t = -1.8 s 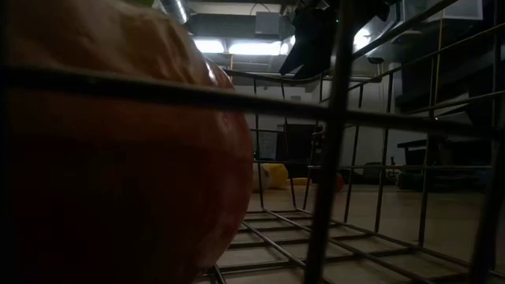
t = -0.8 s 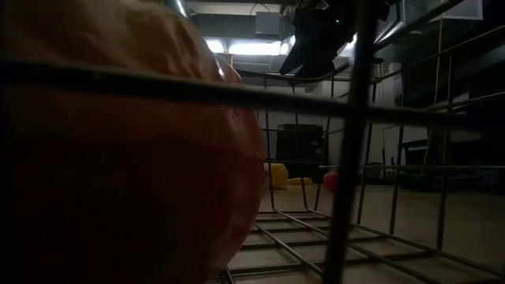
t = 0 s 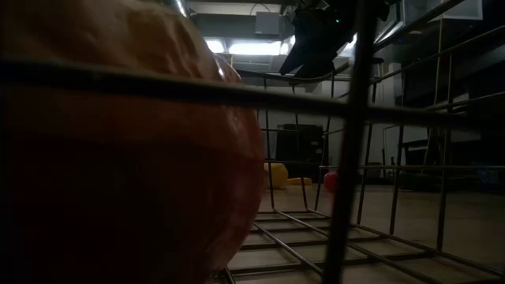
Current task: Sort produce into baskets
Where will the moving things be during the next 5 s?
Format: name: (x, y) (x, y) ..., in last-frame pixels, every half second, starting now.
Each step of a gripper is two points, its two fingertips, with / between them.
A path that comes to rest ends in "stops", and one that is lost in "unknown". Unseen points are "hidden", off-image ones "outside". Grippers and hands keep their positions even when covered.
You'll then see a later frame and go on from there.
right gripper: (281, 73)/(295, 78) (281, 73)/(295, 78) (281, 73)/(295, 78) (281, 73)/(295, 78) (280, 73)/(295, 78) (283, 70)/(297, 75) (299, 58)/(309, 64) (320, 43)/(327, 50) (356, 49)/(364, 55) (362, 86)/(369, 90) (363, 96)/(370, 100)

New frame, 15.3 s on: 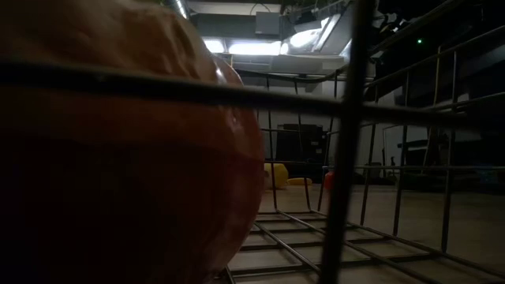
glossy orange-red round fruit: (123, 144) (122, 144) (122, 144) (124, 144) (127, 144) (128, 144) (129, 144) (133, 144) (137, 144) (142, 144) (142, 144)

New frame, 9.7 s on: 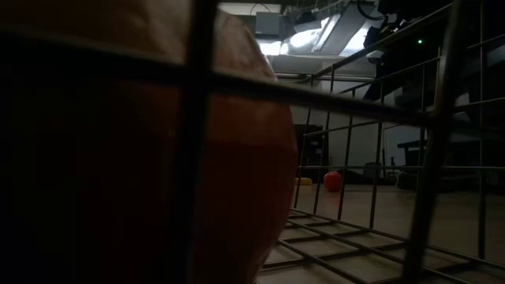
left gripper: outside outside outside outside outside (198, 65)/(247, 53) (221, 74)/(276, 62) (245, 83)/(306, 70) (251, 86)/(311, 73) (256, 89)/(313, 76) (252, 90)/(307, 79)
right gripper: (364, 97)/(371, 101) (365, 97)/(372, 101) (390, 139)/(399, 146) (399, 163)/(411, 169) (398, 174)/(413, 178) (395, 181)/(413, 182) (387, 170)/(405, 168) (379, 158)/(398, 154) (344, 148)/(381, 147) (315, 140)/(367, 141) (310, 140)/(364, 141)

